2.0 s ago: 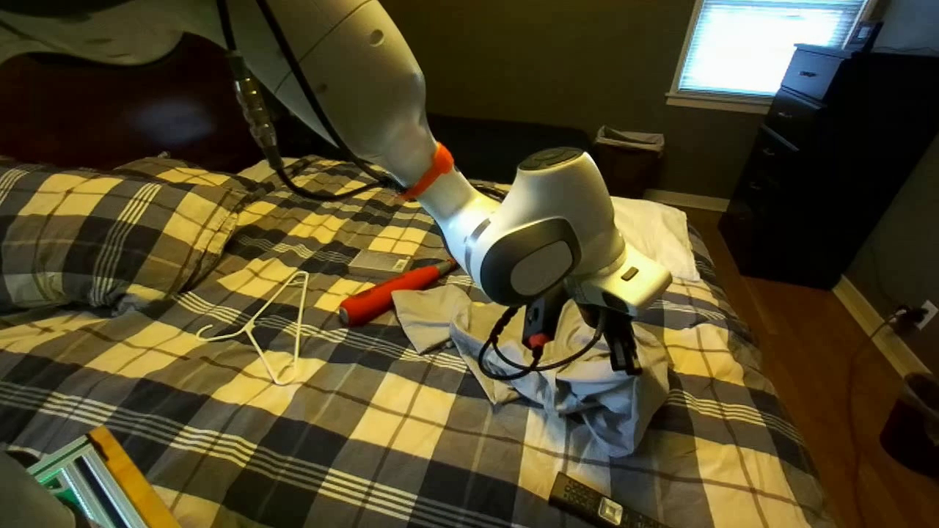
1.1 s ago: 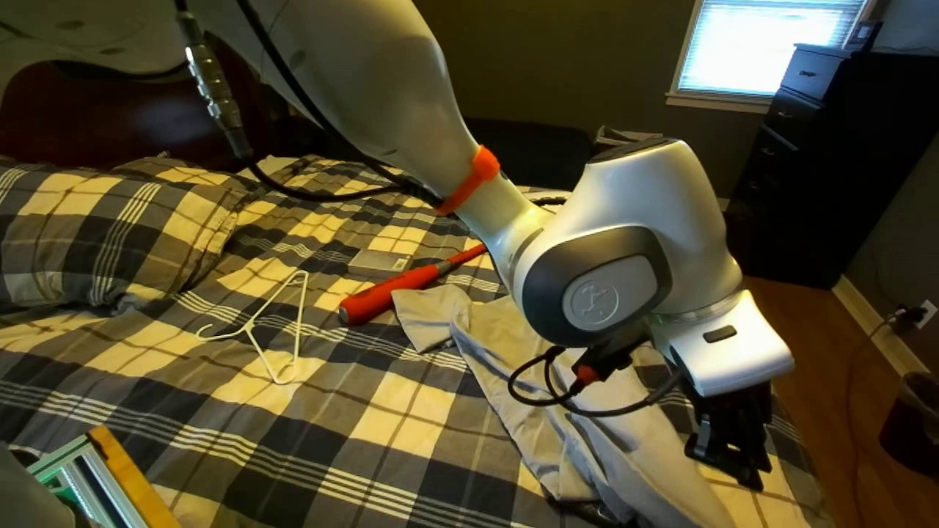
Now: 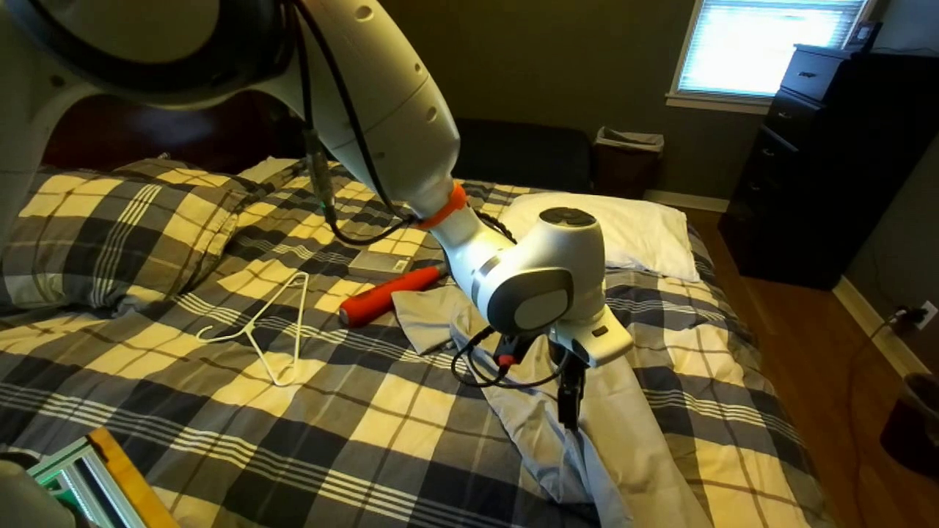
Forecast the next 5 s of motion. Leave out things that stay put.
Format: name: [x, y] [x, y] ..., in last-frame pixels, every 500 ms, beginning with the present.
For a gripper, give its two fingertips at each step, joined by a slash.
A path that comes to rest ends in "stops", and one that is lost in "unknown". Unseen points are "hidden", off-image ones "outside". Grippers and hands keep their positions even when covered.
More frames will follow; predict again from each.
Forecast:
gripper: [573, 424]/[579, 383] [570, 453]/[569, 408] [584, 430]/[575, 390] [575, 420]/[571, 405] [587, 412]/[579, 383] [583, 416]/[573, 375] [580, 443]/[575, 403] [569, 453]/[567, 426] [567, 449]/[566, 442] [575, 454]/[572, 425] [580, 452]/[577, 423]

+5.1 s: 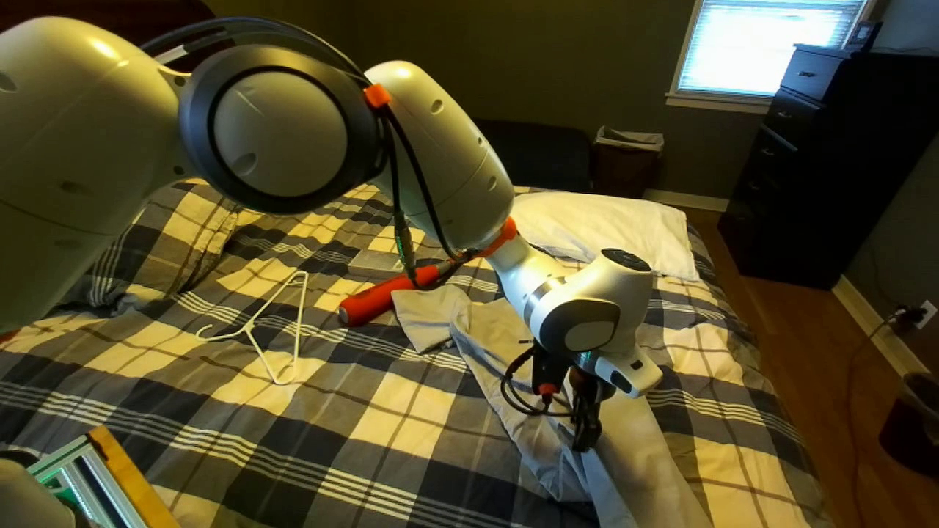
gripper: [579, 450]/[577, 425] [577, 441]/[576, 440] [577, 472]/[577, 471] [569, 477]/[569, 476] [553, 498]/[553, 497] outside outside/[560, 518] [617, 477]/[598, 419] [569, 408]/[543, 371] [539, 377]/[505, 356] [509, 349]/[472, 343]

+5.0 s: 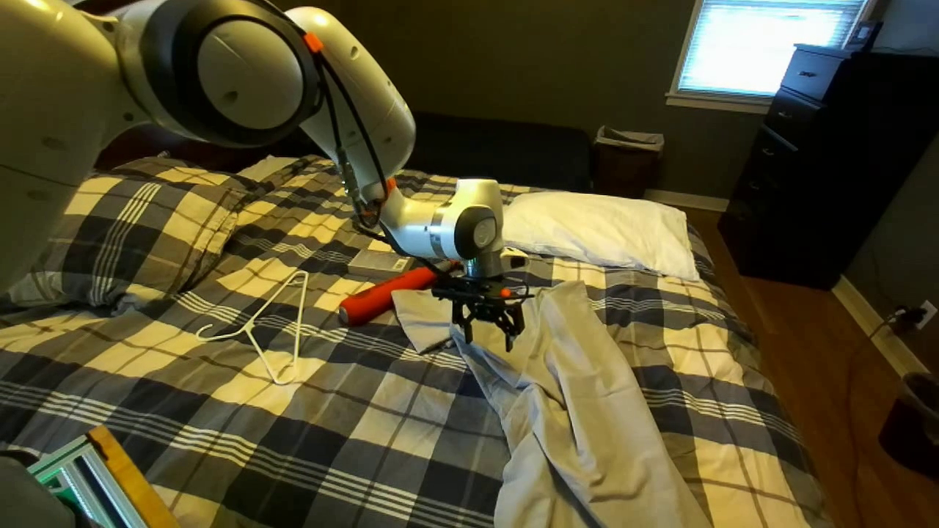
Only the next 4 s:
grey pillowcase: [566, 412] [566, 412] [566, 412] [566, 412] [566, 412] [565, 411] [553, 406] [531, 399] [521, 395]
gripper: [509, 349]/[472, 343] [506, 347]/[469, 341] [490, 326]/[455, 322] [474, 309]/[440, 308] [478, 316]/[457, 318] [464, 313]/[463, 313] [442, 285]/[441, 285] [398, 256]/[397, 256] [420, 259]/[406, 264]

